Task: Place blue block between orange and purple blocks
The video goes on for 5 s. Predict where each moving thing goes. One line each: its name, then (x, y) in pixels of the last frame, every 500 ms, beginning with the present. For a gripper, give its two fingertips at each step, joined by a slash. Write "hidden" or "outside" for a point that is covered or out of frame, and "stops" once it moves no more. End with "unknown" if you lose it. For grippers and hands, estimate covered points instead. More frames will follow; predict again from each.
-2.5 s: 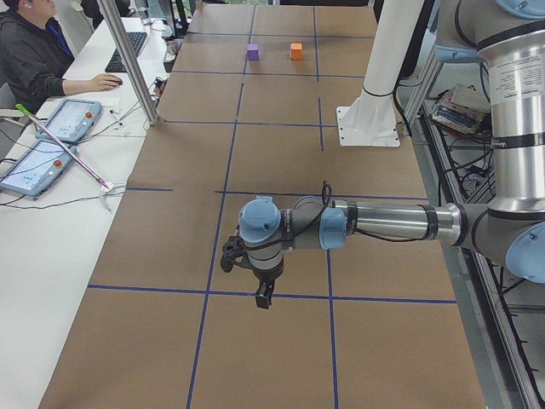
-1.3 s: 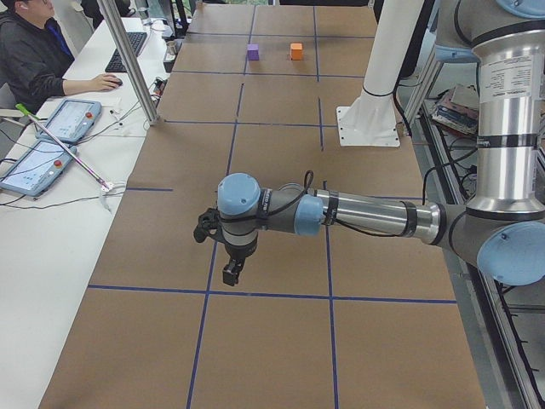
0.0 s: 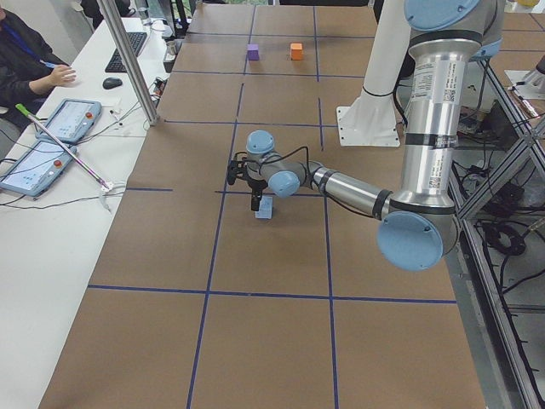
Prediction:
light blue block: (264, 207) (264, 207) (264, 207) (265, 179) (267, 149) (268, 121) stops
right gripper: (255, 210)/(257, 201) (259, 214)/(261, 204) (263, 218)/(265, 207) (266, 188)/(266, 179) (268, 157)/(268, 149) (271, 128)/(270, 121) (270, 125)/(270, 118) (269, 123)/(269, 116) (254, 148)/(256, 145) (233, 185)/(237, 187) (226, 221)/(231, 224)

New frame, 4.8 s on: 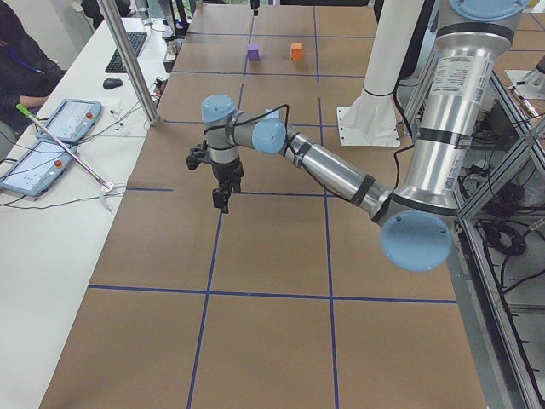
light blue block: (272, 118) (272, 118) (272, 118) (272, 118) (272, 118) (272, 118) (271, 118) (269, 109) (264, 81) (262, 56) (270, 46)
right gripper: (220, 208)/(226, 213) (236, 242)/(241, 244) (252, 276)/(256, 274) (267, 307)/(270, 302) (267, 306)/(270, 300) (267, 304)/(270, 298) stops
left gripper: (256, 15)/(255, 13) (258, 44)/(257, 40) (260, 72)/(259, 68) (262, 99)/(261, 94) (266, 108)/(266, 103) (271, 118)/(271, 112) (274, 123)/(273, 117) (273, 114)/(272, 108) (267, 85)/(266, 80) (265, 60)/(264, 55) (272, 49)/(271, 44)

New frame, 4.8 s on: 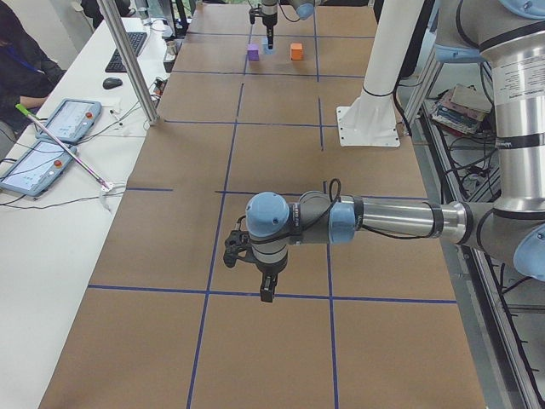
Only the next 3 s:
light blue block: (268, 46) (272, 45) (274, 47) (276, 50) stops

